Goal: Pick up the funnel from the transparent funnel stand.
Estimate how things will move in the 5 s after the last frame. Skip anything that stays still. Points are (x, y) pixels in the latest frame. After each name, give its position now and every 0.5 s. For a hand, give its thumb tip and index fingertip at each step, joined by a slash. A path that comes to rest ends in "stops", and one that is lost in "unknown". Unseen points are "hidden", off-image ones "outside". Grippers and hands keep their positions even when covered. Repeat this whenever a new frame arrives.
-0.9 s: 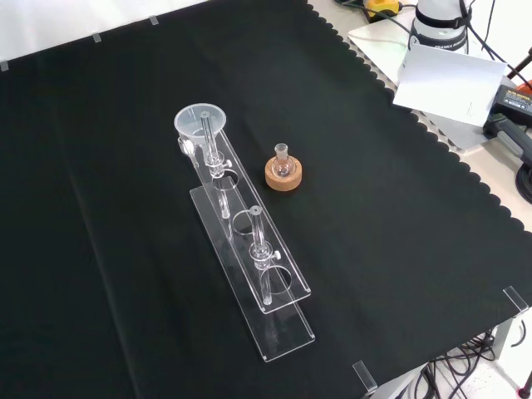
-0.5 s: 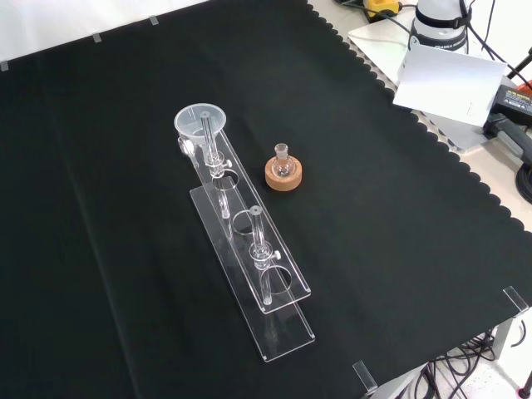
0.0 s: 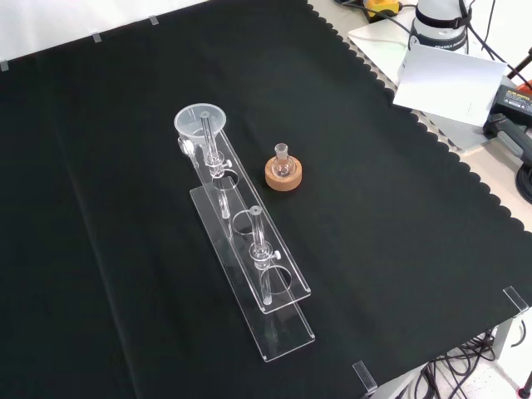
five-fingered robot hand: outside outside outside (241, 22)/(168, 9) (238, 63)/(162, 52) (241, 94)/(160, 87) (251, 108)/(164, 111) (250, 112)/(163, 116) (246, 116)/(160, 121) (241, 124)/(158, 131) (238, 128)/(157, 135)

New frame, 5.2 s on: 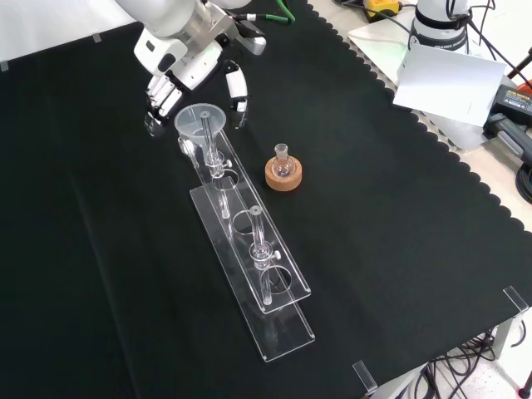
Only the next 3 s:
translucent plastic funnel: (201, 131) (201, 131) (200, 127) (199, 123) (200, 113) (205, 80) (214, 62)
five-fingered robot hand: (237, 128)/(157, 136) (236, 132)/(157, 140) (232, 129)/(159, 133) (229, 126)/(160, 127) (227, 118)/(162, 116) (232, 89)/(166, 82) (241, 72)/(174, 63)

